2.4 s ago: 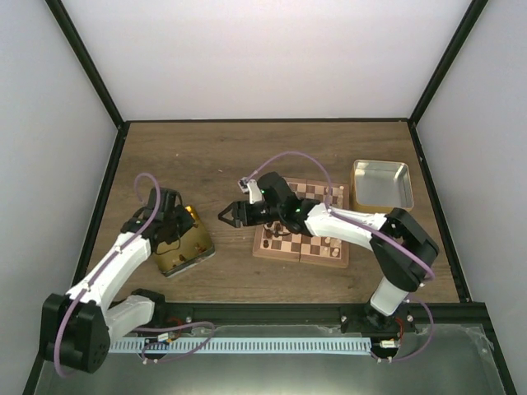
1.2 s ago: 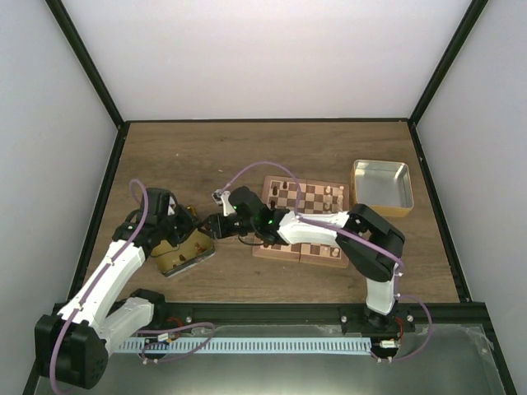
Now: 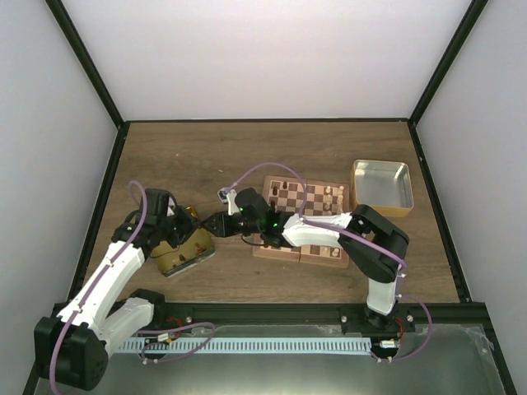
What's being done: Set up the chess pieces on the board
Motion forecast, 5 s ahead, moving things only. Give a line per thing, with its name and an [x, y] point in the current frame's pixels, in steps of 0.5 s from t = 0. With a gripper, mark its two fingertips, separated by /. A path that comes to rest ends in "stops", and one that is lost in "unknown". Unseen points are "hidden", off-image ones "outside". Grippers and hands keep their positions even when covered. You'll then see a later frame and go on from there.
robot's left gripper: [198, 224]/[200, 221] [198, 224]/[200, 221] [195, 224]/[198, 221] [184, 222]/[187, 220] [186, 220]/[189, 218] [189, 221]/[192, 219] stops
robot's right gripper: [202, 225]/[208, 223] [203, 226]/[208, 225] [207, 225]/[210, 225] [255, 183]/[259, 182] [267, 178]/[271, 177] [271, 184]/[274, 183] [271, 180]/[275, 179] [274, 181]/[277, 180] [275, 184]/[279, 182] [275, 184]/[281, 182] [269, 174]/[282, 171]

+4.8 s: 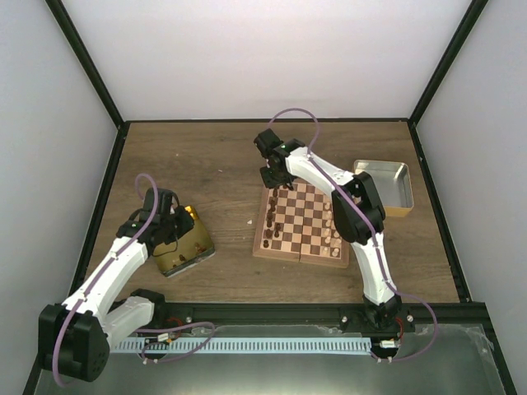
dark chess pawn: hidden hidden [232, 203] [240, 212] [241, 219] [242, 220] [242, 220] hidden hidden hidden hidden
robot's left gripper: [189, 222]/[192, 220] [203, 208]/[206, 207] [234, 208]/[235, 208] [242, 217]/[242, 218] [243, 225]/[242, 226] [243, 225]/[243, 227] [245, 220]/[244, 226] [221, 199]/[236, 198] [192, 193]/[211, 188] [192, 196]/[211, 190] [192, 197]/[212, 192]
robot's right gripper: [272, 182]/[282, 179] [258, 164]/[273, 161] [237, 191]/[245, 190] [239, 201]/[241, 203] [241, 211]/[240, 211] [238, 219]/[238, 219] [239, 213]/[239, 213] [272, 194]/[275, 193] [285, 192]/[288, 191] [282, 187]/[284, 186] [282, 188]/[285, 187]

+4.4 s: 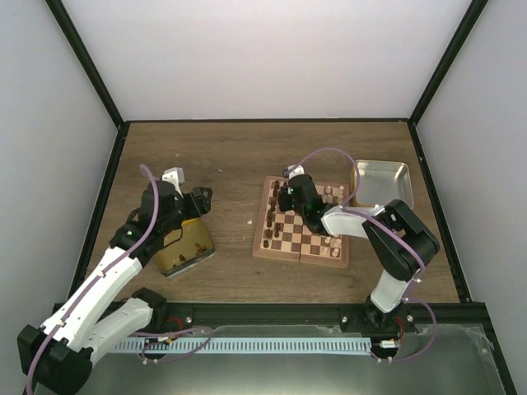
gold tin tray: [182, 242] [182, 242] [182, 242] [182, 242] [183, 243] [194, 238] [194, 229] [191, 223] [191, 222] [194, 225] [201, 227]
dark chess pawn: [198, 247] [198, 247] [198, 247] [198, 247] hidden [217, 234] [213, 226] [209, 221] [207, 220] hidden hidden
dark chess pawn: [203, 249] [203, 249] [203, 249] [203, 249] hidden [221, 236] [218, 228] [214, 222] [213, 221] hidden hidden
dark chess pawn: [182, 258] [182, 258] [182, 258] [182, 258] [183, 258] [200, 252] [204, 241] [201, 235] hidden hidden hidden
robot's left gripper: [192, 196]/[211, 190] [192, 197]/[212, 192] [193, 198]/[213, 192] [190, 204]/[210, 197] [198, 243]/[205, 240] [212, 224]/[219, 221] [196, 204]/[202, 200] [174, 214]/[181, 208] [191, 232]/[198, 228] [206, 236]/[211, 234] [226, 229]/[231, 226]
robot's right gripper: [283, 188]/[285, 187] [283, 188]/[286, 188] [281, 189]/[289, 188] [279, 178]/[291, 177] [280, 179]/[292, 179] [282, 182]/[294, 182] [282, 182]/[294, 183] [280, 184]/[292, 184] stops

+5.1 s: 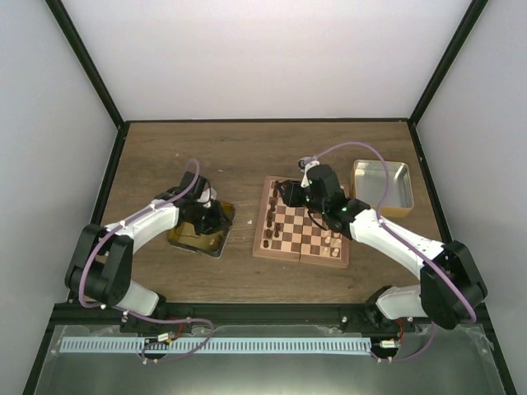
gold tin tray: [202, 227] [206, 221] stops
robot's left gripper: [227, 226]/[231, 223] [233, 208]/[233, 207] [221, 204]/[229, 200] [219, 220]/[228, 218] [225, 226]/[231, 225] [226, 222]/[229, 221] [220, 212]/[222, 211] [257, 191]/[260, 191] [290, 203]/[292, 204] [278, 203]/[280, 204] [280, 203]/[283, 204]
robot's right gripper: [279, 185]/[291, 186] [280, 186]/[292, 186] [281, 185]/[293, 185] [282, 186]/[294, 186] [283, 185]/[295, 186] [283, 186]/[295, 186] [286, 185]/[298, 186] [318, 182]/[330, 187] [350, 189]/[362, 196] [350, 193]/[361, 201] [346, 193]/[358, 200]

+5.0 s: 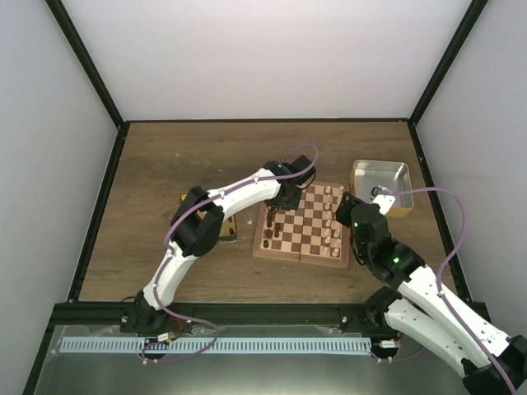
dark chess pawn: hidden hidden hidden [227, 212] hidden hidden hidden hidden hidden [245, 193] [252, 184]
dark chess pawn: [230, 219] [230, 219] [230, 219] [230, 219] [230, 219] hidden hidden hidden hidden hidden [244, 197]
robot's left gripper: [280, 203]/[283, 203] [279, 201]/[284, 202] [281, 198]/[287, 199] [261, 182]/[269, 183] [213, 212]/[223, 209] [218, 208]/[225, 205] [222, 211]/[228, 209] [222, 210]/[226, 209] [222, 207]/[226, 207] [234, 197]/[237, 197] [247, 188]/[250, 189]
robot's right gripper: [346, 193]/[358, 200] [344, 191]/[356, 199] [344, 191]/[356, 199] [342, 192]/[354, 199] [333, 192]/[346, 199] [331, 191]/[343, 198] [330, 192]/[343, 198] [321, 190]/[335, 195] [279, 195]/[292, 196] [265, 196]/[274, 197] [263, 190]/[268, 190]

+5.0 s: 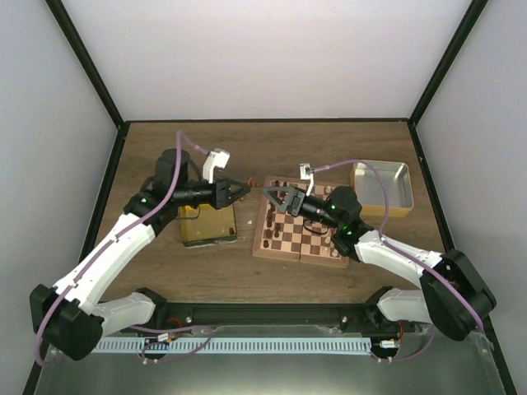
dark chess pawn: [253, 183] [254, 179] [255, 176] [255, 176] [270, 179] hidden hidden hidden hidden hidden hidden
dark chess pawn: [244, 197] [246, 194] [248, 191] [248, 191] hidden hidden hidden hidden hidden hidden [230, 186]
robot's left gripper: [247, 187]/[250, 188] [251, 180]/[252, 182] [253, 181]/[253, 183] [252, 181]/[253, 182] [220, 170]/[224, 170] [202, 196]/[206, 195] [204, 194]/[208, 193] [205, 194]/[209, 193] [205, 194]/[209, 193] [208, 194]/[212, 194] [235, 193]/[238, 194]
robot's right gripper: [263, 190]/[268, 190] [266, 184]/[264, 180] [263, 178]/[260, 176] [260, 177]/[260, 177] [272, 175]/[274, 176] [288, 207]/[291, 207] [278, 207]/[281, 207] [280, 211]/[282, 211] [280, 209]/[284, 209] [277, 204]/[285, 204] [256, 187]/[270, 184]

